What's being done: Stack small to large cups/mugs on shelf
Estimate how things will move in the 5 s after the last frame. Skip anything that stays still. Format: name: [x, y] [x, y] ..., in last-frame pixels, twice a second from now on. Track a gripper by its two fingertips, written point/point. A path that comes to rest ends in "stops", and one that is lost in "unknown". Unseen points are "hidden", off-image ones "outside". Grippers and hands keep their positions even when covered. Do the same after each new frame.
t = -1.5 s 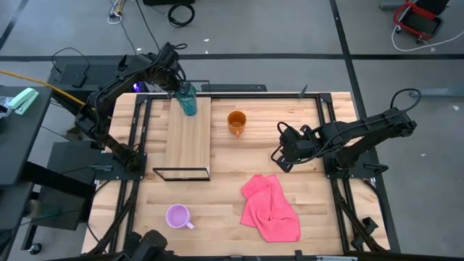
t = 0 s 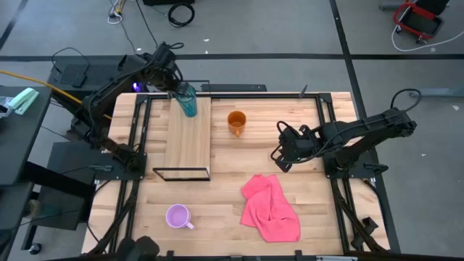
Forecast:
orange mug: [236, 123] [236, 123] [236, 123] [236, 123] [235, 127] [230, 136] [228, 139] [228, 139] [228, 139] [226, 133] [225, 130]
robot's left gripper: [174, 89]/[179, 91] [171, 88]/[177, 90] [184, 102]/[188, 105] [188, 109]/[192, 112] [189, 112]/[193, 116] [193, 120]/[197, 124] [206, 129]/[209, 132] [212, 128]/[215, 131] stops
robot's right gripper: [279, 151]/[282, 147] [264, 123]/[268, 121] [255, 104]/[256, 103] [247, 107]/[247, 107] [239, 113]/[239, 113] [233, 125]/[233, 125] [235, 121]/[235, 121] [241, 146]/[241, 146] [232, 152]/[233, 151] [233, 139]/[233, 139] [234, 133]/[234, 132]

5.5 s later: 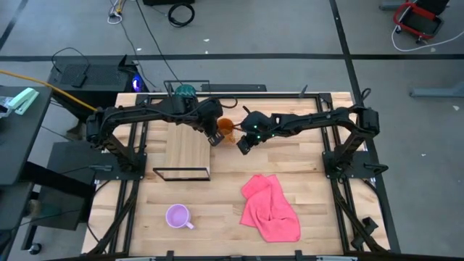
orange mug: [225, 130] [225, 130] [225, 130] [225, 130] [225, 130] [225, 131] [225, 131] [224, 131] [226, 130] [224, 128] [216, 126]
robot's left gripper: [215, 128]/[217, 129] [216, 128]/[217, 130] [215, 125]/[217, 127] [216, 122]/[218, 124] [215, 121]/[217, 123] [217, 120]/[220, 123] [216, 122]/[219, 124] [218, 122]/[219, 122] [219, 123]/[219, 123] [224, 115]/[224, 115] [206, 117]/[206, 118]
robot's right gripper: [236, 145]/[238, 143] [238, 135]/[240, 134] [237, 137]/[239, 136] [237, 139]/[239, 137] [236, 145]/[238, 144] [236, 146]/[238, 144] [236, 148]/[238, 147] [236, 153]/[238, 151] [242, 163]/[243, 161] [265, 159]/[265, 157] [273, 161]/[273, 159]

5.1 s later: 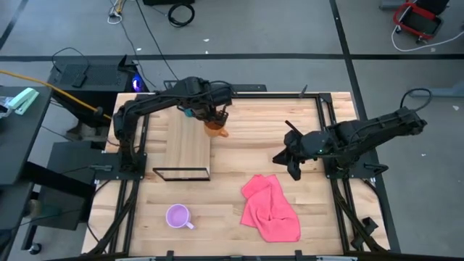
orange mug: [215, 126] [197, 124] [180, 122] [181, 127] [186, 131] stops
robot's left gripper: [205, 116]/[205, 117] [193, 100]/[193, 101] [164, 113]/[165, 113] [169, 124]/[170, 124] [173, 127]/[174, 127] [175, 127]/[175, 127] [178, 129]/[178, 129] [177, 129]/[179, 129] [177, 130]/[179, 130] [175, 131]/[178, 131] [179, 144]/[182, 145]

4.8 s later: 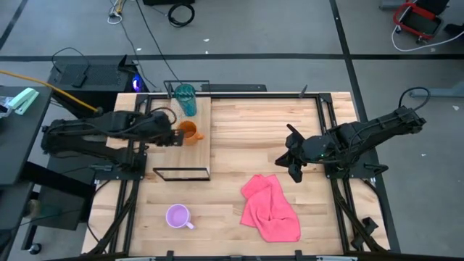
robot's left gripper: [176, 138]/[178, 139] [183, 163]/[183, 164] [163, 213]/[164, 214] [159, 207]/[160, 207] [164, 208]/[165, 208] [165, 209]/[169, 211] [167, 209]/[172, 212] [167, 207]/[171, 209] [167, 207]/[171, 210] [168, 208]/[171, 209] [171, 209]/[171, 209]

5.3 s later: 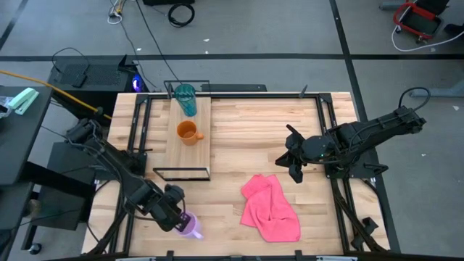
purple mug: [187, 225] [198, 212] [193, 144] [184, 150] [188, 152] [186, 153] [186, 155] stops
robot's left gripper: [178, 218]/[179, 218] [190, 207]/[190, 208] [177, 143]/[177, 143] [173, 147]/[173, 147] [178, 150]/[179, 150] [177, 151]/[177, 151] [176, 153]/[176, 153] [178, 158]/[179, 158] [175, 159]/[176, 159] [175, 159]/[176, 159] [176, 154]/[178, 154]

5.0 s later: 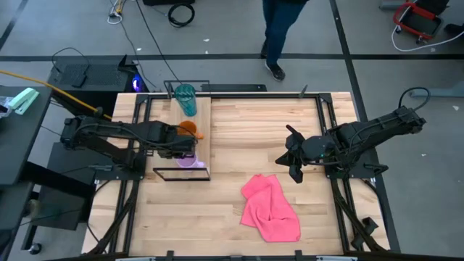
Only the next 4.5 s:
robot's left gripper: [176, 154]/[178, 154] [182, 142]/[184, 142] [187, 125]/[189, 126] [189, 123]/[190, 124] stops
robot's right gripper: [276, 163]/[276, 162] [273, 164]/[273, 164] [238, 164]/[238, 164] [218, 163]/[218, 163] [211, 167]/[211, 167] [208, 164]/[208, 164] [202, 163]/[202, 163] [204, 171]/[204, 171] [203, 164]/[203, 164] [203, 161]/[203, 161]

